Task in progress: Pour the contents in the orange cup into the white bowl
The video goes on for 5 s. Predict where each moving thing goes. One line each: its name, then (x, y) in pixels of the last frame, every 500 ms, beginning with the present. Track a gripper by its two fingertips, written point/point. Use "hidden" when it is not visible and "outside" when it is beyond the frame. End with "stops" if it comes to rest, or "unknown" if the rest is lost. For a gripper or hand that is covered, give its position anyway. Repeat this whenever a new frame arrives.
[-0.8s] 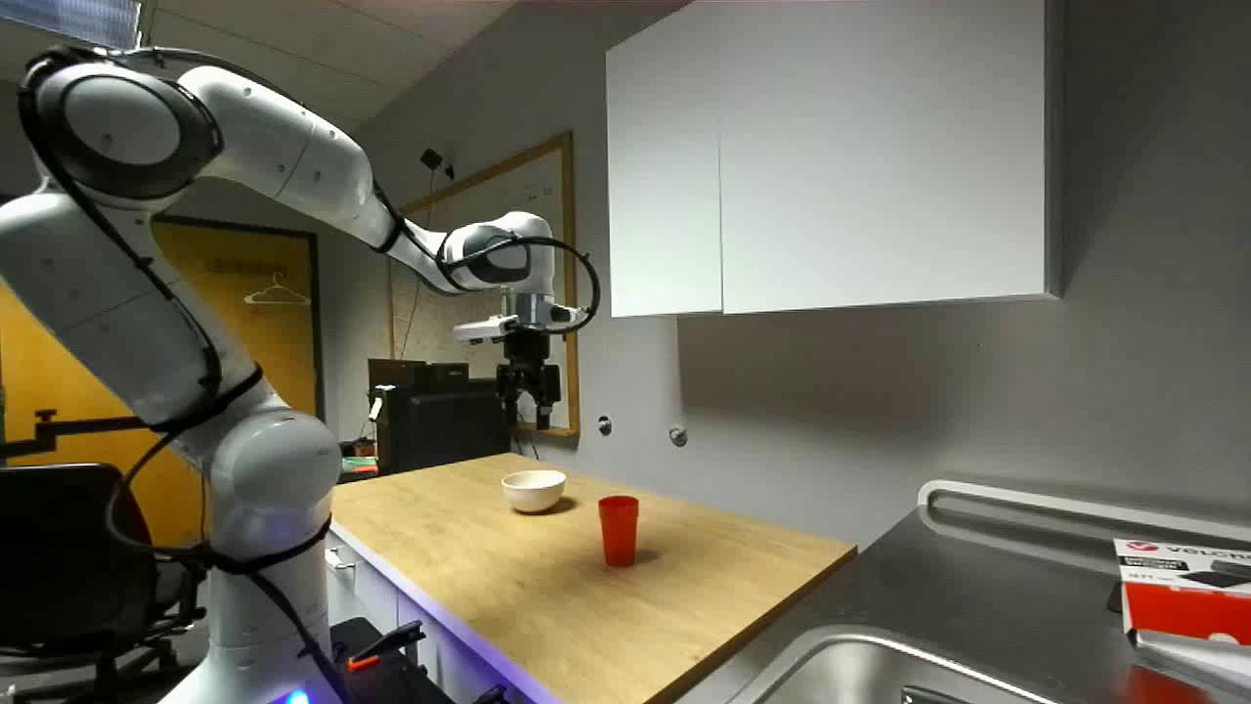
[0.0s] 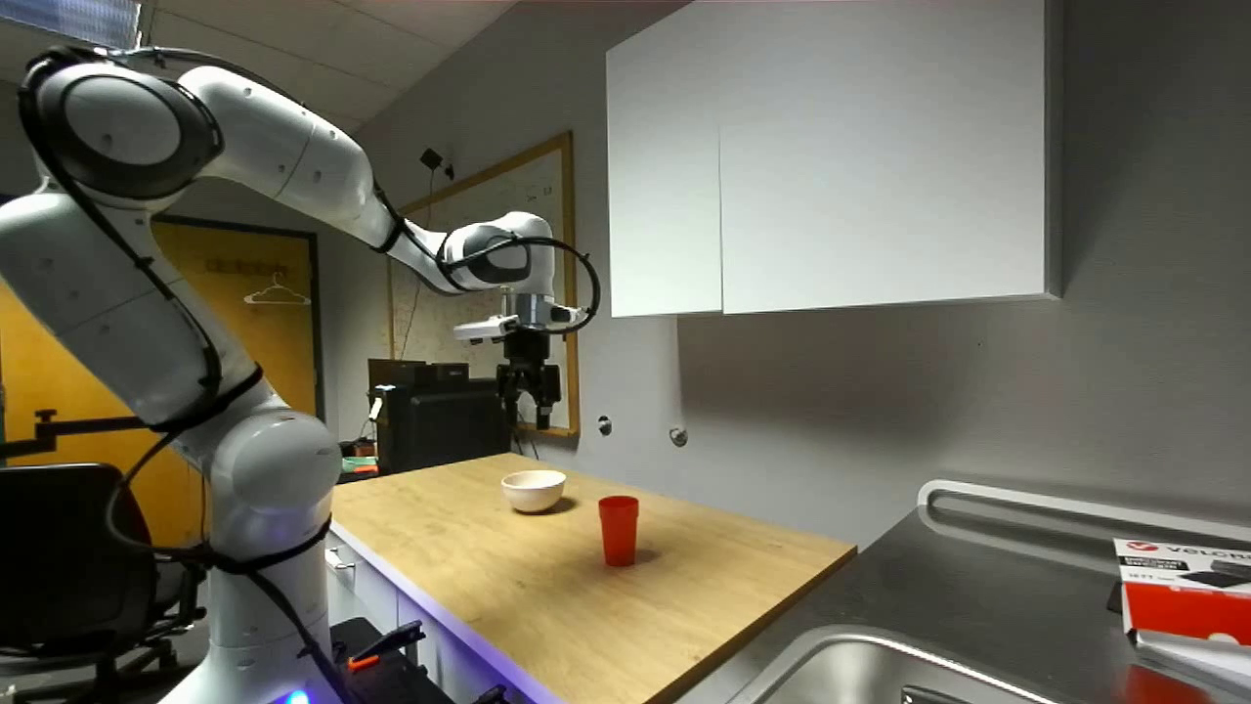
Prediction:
orange plastic cup: (618, 530) (618, 530) (618, 530) (618, 530) (618, 530) (619, 530) (627, 530) (634, 524) (634, 506) (615, 489) (585, 476)
gripper: (543, 428)/(513, 424) (550, 432)/(521, 428) (592, 440)/(566, 434) (635, 470)/(611, 460) (649, 496)/(626, 482) (654, 521)/(631, 506) (651, 531)/(636, 520) (646, 517)/(645, 516) (647, 503)/(646, 502) (624, 459)/(623, 458) (585, 439)/(584, 439)

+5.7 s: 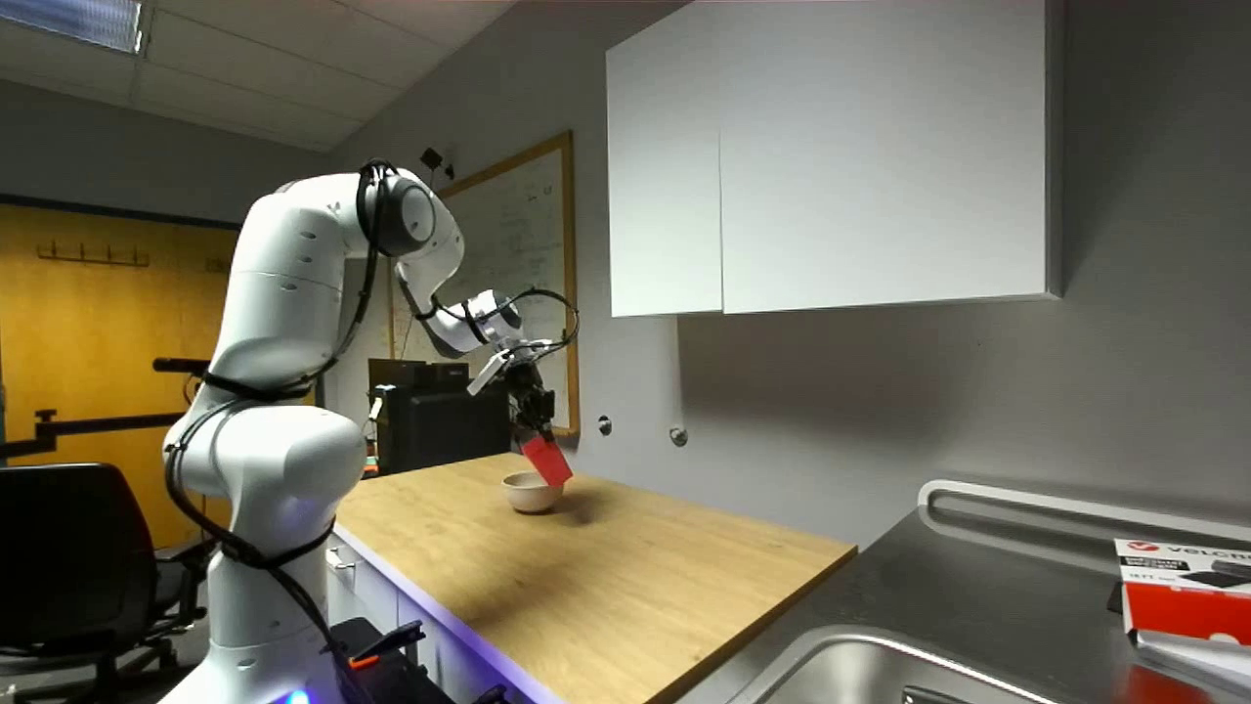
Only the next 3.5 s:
orange plastic cup: (545, 460) (542, 454) (544, 453) (547, 447) (551, 434) (553, 421) (552, 412) (551, 403)
gripper: (551, 441)/(550, 441) (543, 432)/(542, 434) (540, 435)/(539, 436) (536, 429)/(536, 431) (536, 418)/(536, 419) (536, 406)/(537, 408) (536, 400)/(536, 402) (534, 392)/(535, 393)

